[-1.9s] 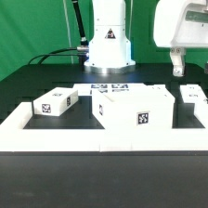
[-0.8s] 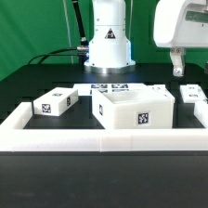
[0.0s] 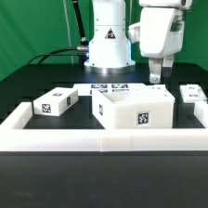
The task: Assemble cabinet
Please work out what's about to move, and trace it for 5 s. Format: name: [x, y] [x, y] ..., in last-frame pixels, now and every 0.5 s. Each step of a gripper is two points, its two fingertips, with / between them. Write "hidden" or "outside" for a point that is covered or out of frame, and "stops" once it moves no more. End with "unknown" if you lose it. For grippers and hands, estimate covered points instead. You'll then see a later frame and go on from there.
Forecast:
white cabinet body: [132, 110] [132, 110] [132, 110] [132, 110] [132, 110] [132, 110] [132, 110] [132, 110] [132, 110] [132, 111] [146, 112]
gripper: [157, 81]/[165, 76] [152, 86]/[145, 78] [151, 89]/[140, 80] [141, 87]/[125, 77] [139, 86]/[123, 76] [133, 93]/[119, 80] [136, 102]/[122, 87] [133, 101]/[125, 92] [129, 97]/[129, 96] [129, 97]/[129, 96] [148, 99]/[147, 99]

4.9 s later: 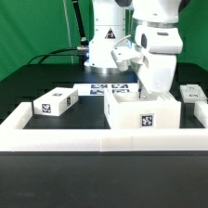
white cabinet body: [141, 112] [162, 114] [169, 115] [174, 116] stops
gripper: [143, 99]/[143, 98] [165, 102]/[165, 101] [179, 105]/[178, 104] [180, 107]/[177, 102] [181, 106]/[174, 94] [183, 84]/[178, 75] [185, 84]/[183, 75] [184, 82]/[183, 74] [189, 83]/[188, 75] [195, 90]/[193, 81] [191, 92]/[191, 86]

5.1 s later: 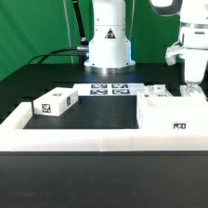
white cabinet door: [193, 94] [194, 94] [187, 86] [179, 84] [175, 83] [175, 83] [173, 85] [174, 86] [175, 87] [175, 88] [178, 91]
gripper: [191, 92]/[191, 87] [192, 90]/[191, 89] [185, 81]/[184, 80] [177, 77]/[177, 76] [172, 77]/[171, 77] [171, 78]/[170, 77] [171, 79]/[171, 78] [172, 80]/[171, 79] [171, 81]/[171, 80] [171, 83]/[171, 82] [174, 85]/[173, 84]

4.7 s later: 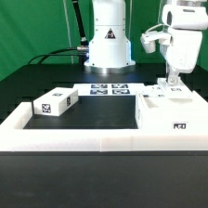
white cabinet door: [175, 88] [180, 92] [185, 96] [188, 99] [191, 103] [192, 105] stops
gripper: [171, 83]/[171, 82] [178, 88]/[177, 87] [180, 89]/[179, 88] [184, 93]/[183, 92] [187, 97]/[186, 96] [188, 99]/[187, 97] [190, 100]/[185, 94] [187, 81]/[178, 72] [173, 70]/[167, 62] [172, 70]/[166, 62] [167, 75]/[161, 67]

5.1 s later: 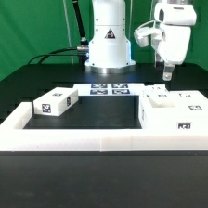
white cabinet door: [160, 94] [160, 94] [160, 94] [160, 94] [162, 93] [160, 90] [155, 85] [150, 80] [151, 79] [150, 80] [152, 81]
gripper: [167, 77]/[160, 68] [163, 88]/[156, 78] [162, 94]/[155, 83] [159, 93]/[157, 88] [162, 90]/[161, 89] [155, 77]/[155, 76] [151, 75]/[150, 74] [147, 74]/[147, 73] [149, 74]/[149, 73] [147, 76]/[146, 75] [149, 77]/[149, 76]

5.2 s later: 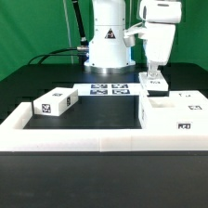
white cabinet door: [153, 82] [153, 83] [154, 87] [155, 88] [155, 89] [157, 92] [160, 97] [162, 101] [164, 104] stops
gripper: [151, 77]/[151, 76] [150, 79]/[150, 78] [151, 82]/[151, 81] [152, 84]/[152, 83] [153, 84]/[152, 83] [154, 87]/[153, 86] [156, 92]/[156, 91] [159, 96]/[158, 95] [160, 99]/[159, 98] [161, 99]/[160, 98] [164, 94]/[159, 88]

